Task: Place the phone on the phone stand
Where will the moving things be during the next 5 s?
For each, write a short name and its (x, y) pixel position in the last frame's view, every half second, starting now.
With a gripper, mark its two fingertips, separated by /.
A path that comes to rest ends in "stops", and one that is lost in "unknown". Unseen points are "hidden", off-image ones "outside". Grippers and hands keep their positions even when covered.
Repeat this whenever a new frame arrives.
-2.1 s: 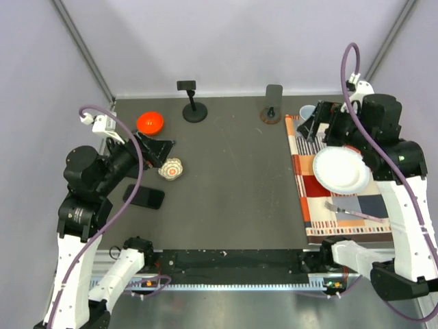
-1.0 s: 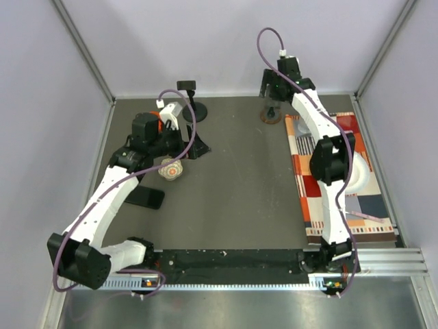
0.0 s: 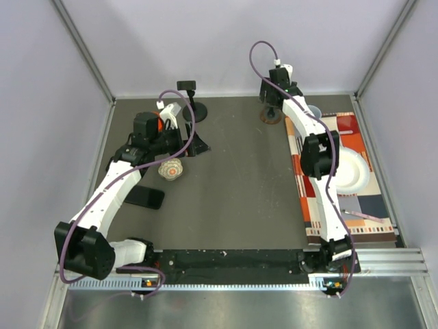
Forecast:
grey phone stand with round wooden base: (272, 106) (268, 107) (268, 117) (275, 147) (273, 139) (273, 133) (278, 136) stops
robot's right gripper: (263, 100)/(282, 102) (260, 102)/(274, 102) (259, 101)/(276, 106) (276, 137)/(290, 147) (273, 126)/(281, 140) (279, 128)/(284, 142) (282, 129)/(287, 143) (277, 124)/(287, 142) (273, 139)/(294, 148) (269, 139)/(286, 138) (277, 133)/(290, 134)

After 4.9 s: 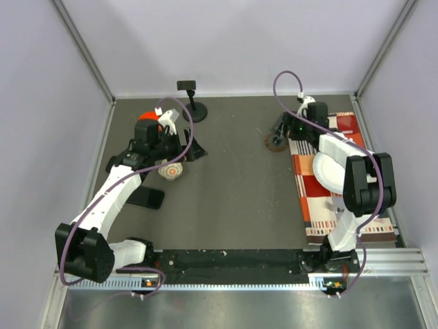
robot's left gripper: (189, 154)/(206, 153) (190, 154)/(207, 153) (190, 154)/(207, 154) (177, 157)/(197, 154) (128, 180)/(144, 162) (138, 200)/(149, 180) (144, 209)/(152, 190) (147, 210)/(152, 190) (140, 207)/(144, 187) stops
robot's right gripper: (276, 133)/(289, 134) (278, 122)/(286, 122) (279, 132)/(279, 132) (273, 131)/(290, 136) (284, 127)/(304, 132) (287, 131)/(308, 134) stops

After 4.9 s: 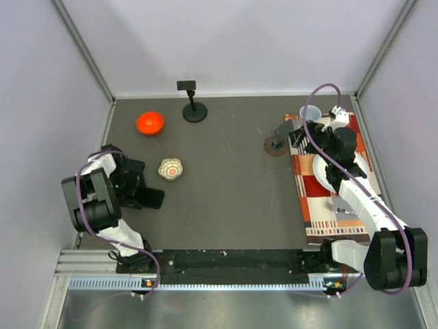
black phone: (144, 197) (144, 197) (144, 196) (142, 198) (150, 188) (168, 166) (185, 143) (190, 136) (191, 136) (194, 139) (207, 155)
robot's left gripper: (140, 208)/(144, 188) (141, 208)/(144, 189) (143, 208)/(145, 189) (142, 207)/(144, 190) (134, 208)/(136, 189) (147, 165)/(159, 148) (183, 138)/(197, 131) (183, 138)/(197, 130) (184, 139)/(197, 129) (190, 144)/(200, 132) (181, 148)/(198, 140)
robot's right gripper: (290, 133)/(310, 136) (290, 132)/(310, 135) (290, 132)/(310, 135) (291, 133)/(311, 136) (294, 134)/(315, 137) (299, 136)/(321, 139) (281, 135)/(302, 132) (207, 164)/(220, 148) (200, 159)/(208, 152) (204, 150)/(204, 150) (218, 152)/(219, 151)

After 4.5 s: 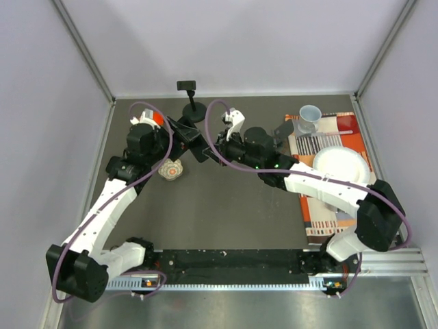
black phone: (194, 139) (208, 157) (222, 174) (227, 183) (229, 187) (230, 189) (221, 176) (211, 162) (213, 143) (229, 150) (246, 148)
robot's left gripper: (190, 144)/(200, 132) (178, 148)/(195, 142) (194, 144)/(209, 156) (228, 168)/(233, 184) (231, 176)/(235, 189) (232, 186)/(233, 188) (229, 190)/(230, 192) (208, 159)/(210, 160) (208, 139)/(210, 139) (230, 146)/(230, 147) (234, 153)/(234, 154)
robot's right gripper: (204, 150)/(204, 150) (222, 152)/(223, 151) (240, 176)/(241, 175) (244, 183)/(245, 182) (245, 185)/(245, 184) (246, 185)/(246, 185) (246, 189)/(247, 174) (255, 146)/(268, 137) (246, 130)/(255, 130) (240, 150)/(239, 140) (242, 150)/(240, 145)

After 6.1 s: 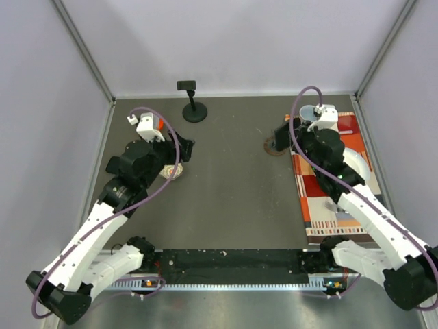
black phone: (287, 134) (293, 126) (291, 125) (286, 128) (284, 125) (284, 123) (285, 123) (285, 124) stops
robot's left gripper: (176, 142)/(193, 141) (185, 149)/(203, 152) (190, 144)/(207, 150) (189, 143)/(207, 150) (191, 144)/(208, 152) stops
robot's right gripper: (292, 130)/(293, 130) (301, 120)/(302, 120) (291, 121)/(293, 121) (287, 123)/(289, 123) (284, 120)/(286, 120) (285, 119)/(286, 119) (287, 119)/(288, 119) (288, 119)/(289, 119) (289, 120)/(293, 120) stops

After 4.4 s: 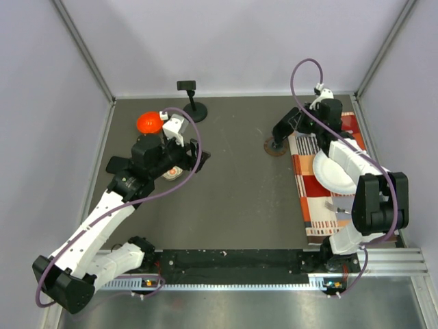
black phone stand with round base: (192, 102) (192, 102) (192, 102) (192, 102) (192, 102) (192, 102) (192, 102) (192, 102) (193, 105) (197, 112) (205, 143)
robot's left gripper: (193, 146)/(209, 154) (193, 146)/(209, 154) (193, 147)/(210, 154) (193, 147)/(210, 154) (187, 146)/(208, 153) (173, 119)/(193, 114) (170, 94)/(184, 92) (174, 88)/(184, 88) (176, 86)/(182, 86) (180, 88)/(180, 88) (190, 128)/(190, 128)
robot's right gripper: (291, 121)/(292, 121) (292, 122)/(293, 123) (291, 122)/(292, 122) (288, 120)/(297, 123) (288, 116)/(308, 121) (291, 114)/(312, 117) (293, 116)/(314, 117) (293, 119)/(314, 119) (292, 119)/(313, 120) (292, 119)/(313, 120) (287, 124)/(308, 124)

